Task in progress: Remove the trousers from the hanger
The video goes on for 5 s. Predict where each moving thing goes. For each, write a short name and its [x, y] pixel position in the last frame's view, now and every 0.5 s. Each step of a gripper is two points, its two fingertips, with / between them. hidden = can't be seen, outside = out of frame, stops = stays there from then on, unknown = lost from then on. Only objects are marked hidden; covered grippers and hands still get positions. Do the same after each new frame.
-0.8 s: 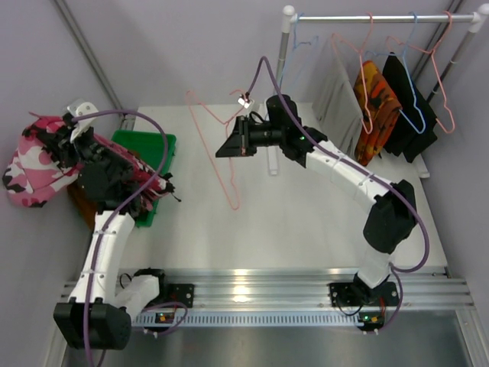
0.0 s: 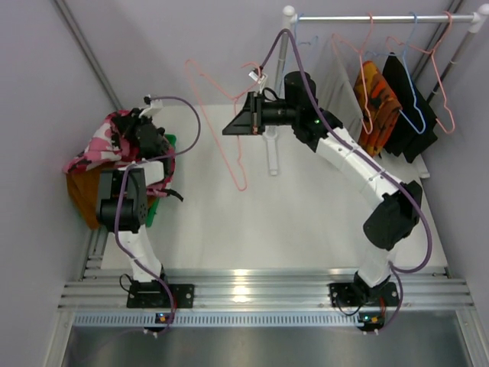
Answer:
pink camouflage trousers: [126, 153] [139, 156] stops
pink wire hanger: [226, 117] [239, 102] [299, 116] [337, 119] [339, 92] [336, 63] [331, 53] [319, 66] [306, 101] [303, 136] [301, 139]
robot's left gripper: [111, 118]/[112, 118] [132, 139]/[151, 137] [124, 124]/[155, 121] [139, 139]/[169, 139] [140, 142]/[170, 142] [141, 144]/[170, 143] [144, 149]/[172, 148] [143, 151]/[171, 150] [142, 153]/[170, 151] [139, 153]/[169, 152] [144, 170]/[173, 172]
robot's right gripper: [222, 133]/[222, 133] [240, 127]/[240, 127] [290, 145]/[290, 145] [330, 151]/[330, 151] [328, 102]/[328, 102] [325, 76]/[325, 76] [319, 61]/[319, 61] [306, 71]/[306, 71] [306, 74]/[306, 74] [308, 86]/[308, 86] [319, 133]/[341, 133]

